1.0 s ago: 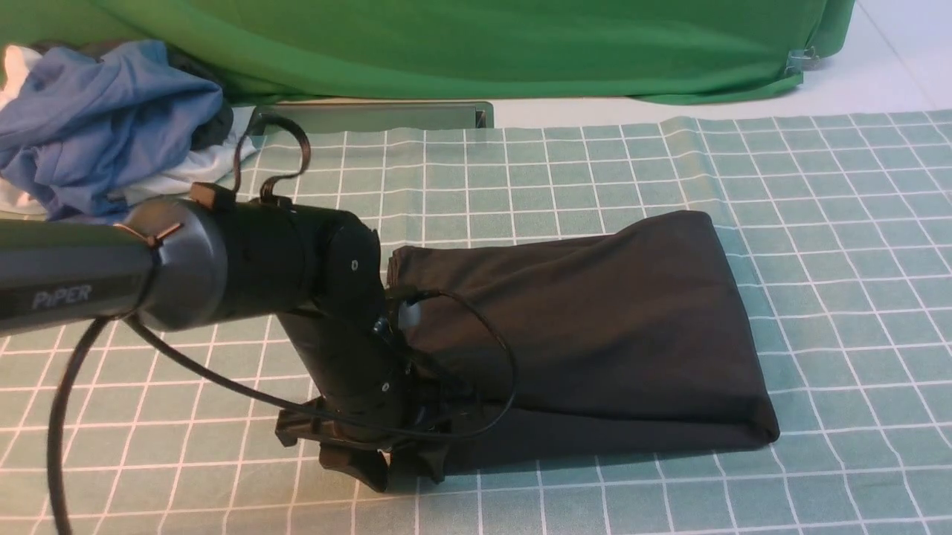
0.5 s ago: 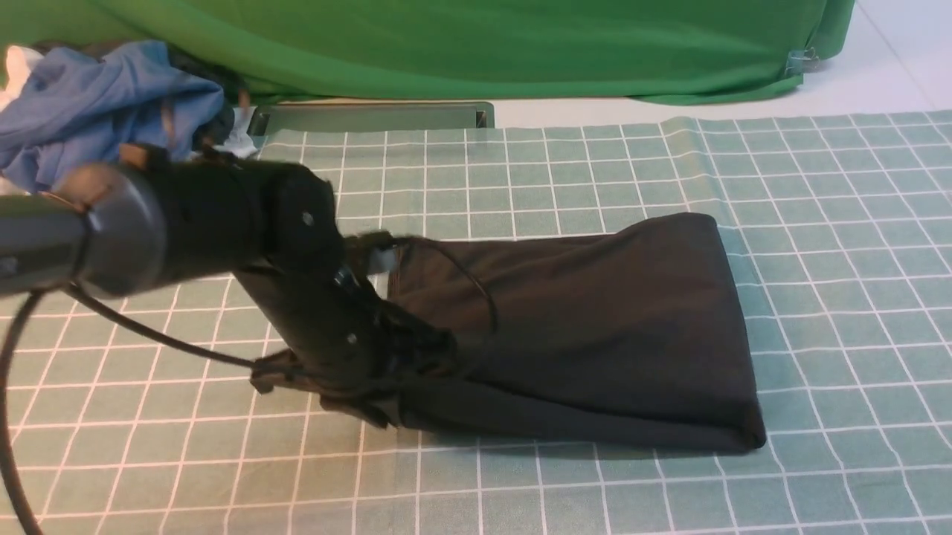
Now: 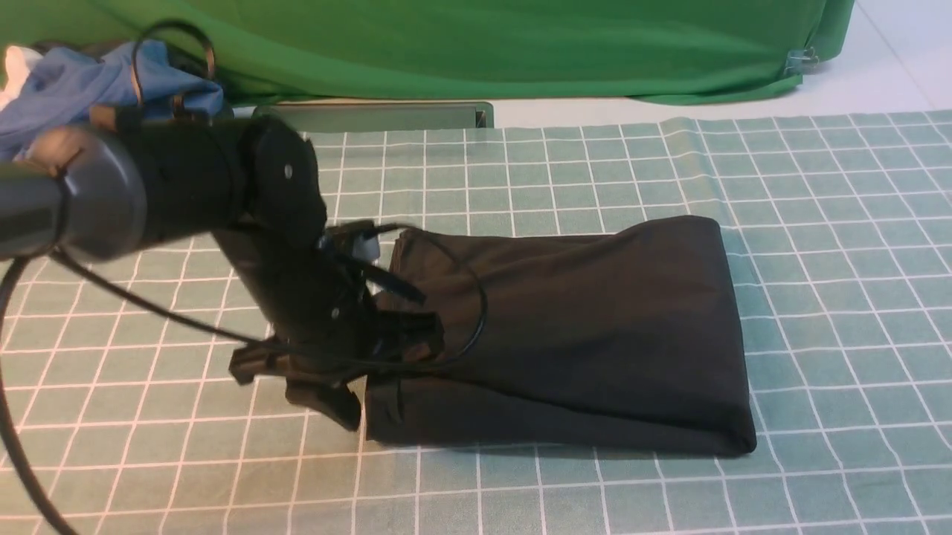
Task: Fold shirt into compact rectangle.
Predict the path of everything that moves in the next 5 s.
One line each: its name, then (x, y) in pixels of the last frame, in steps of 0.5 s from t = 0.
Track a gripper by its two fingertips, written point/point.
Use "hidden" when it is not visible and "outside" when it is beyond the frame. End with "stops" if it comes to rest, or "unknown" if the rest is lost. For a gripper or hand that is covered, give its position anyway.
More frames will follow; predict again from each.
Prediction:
robot's left gripper: (361, 420)/(395, 415) (367, 340)/(420, 334) (367, 333)/(419, 328) (386, 324)/(401, 323) (401, 286)/(402, 286) (366, 297)/(368, 297) (252, 332)/(254, 332) (151, 463)/(153, 464) (87, 377)/(89, 377) (59, 309)/(60, 310) (66, 362)/(68, 362)

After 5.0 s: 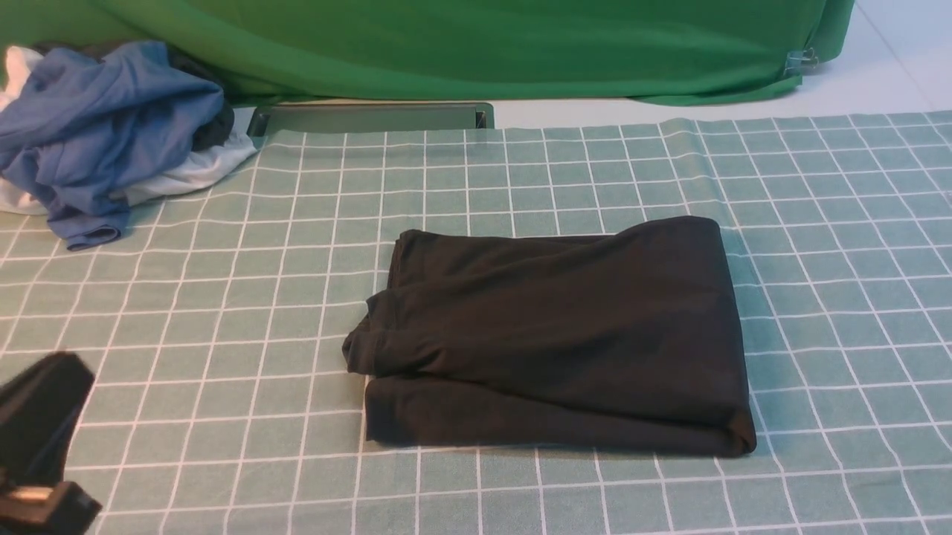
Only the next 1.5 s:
robot's left gripper: (66, 362)/(68, 362) (35, 462)/(37, 461) (60, 468)/(63, 467) (60, 468)/(62, 467)

